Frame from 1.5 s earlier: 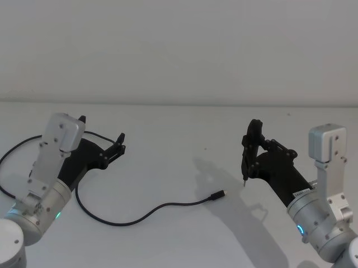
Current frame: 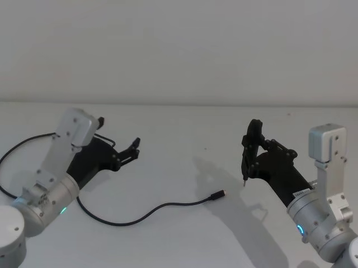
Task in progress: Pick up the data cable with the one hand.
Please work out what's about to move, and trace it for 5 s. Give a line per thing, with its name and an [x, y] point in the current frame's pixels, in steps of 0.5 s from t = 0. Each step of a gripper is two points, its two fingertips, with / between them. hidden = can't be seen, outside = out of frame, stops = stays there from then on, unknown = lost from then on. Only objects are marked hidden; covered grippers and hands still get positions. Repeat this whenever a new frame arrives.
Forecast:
black data cable: [91, 180] [91, 180] [91, 180] [91, 180] [91, 179] [91, 178] [90, 177] [90, 177] [89, 176] [91, 168] [92, 162]
left gripper: [102, 118]/[139, 138] [130, 131]/[160, 155] [146, 151]/[170, 179] [151, 165]/[170, 195] [155, 171]/[173, 201] [158, 178]/[176, 208] [162, 185]/[172, 203] [165, 192]/[168, 199] [166, 193]/[168, 198] [171, 174]/[172, 179] [173, 161]/[175, 166]
right gripper: [248, 134]/[258, 133] [248, 134]/[258, 133] [248, 134]/[258, 133] [248, 134]/[258, 132] [248, 132]/[258, 131] [248, 131]/[258, 130] [248, 131]/[258, 130] [248, 132]/[258, 131] [247, 132]/[257, 131] [246, 113]/[257, 112] [246, 96]/[257, 95]

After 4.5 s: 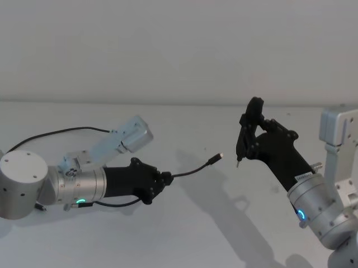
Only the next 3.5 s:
black data cable: [91, 168] [92, 162] [92, 160] stops
left gripper: [171, 174]/[172, 179] [173, 161]/[175, 166] [174, 157]/[176, 162] stops
right gripper: [246, 113]/[257, 112] [246, 96]/[257, 95] [249, 80]/[260, 79] [249, 75]/[260, 75] [246, 71]/[257, 71] [242, 70]/[253, 69] [240, 71]/[251, 70] [238, 71]/[249, 71]

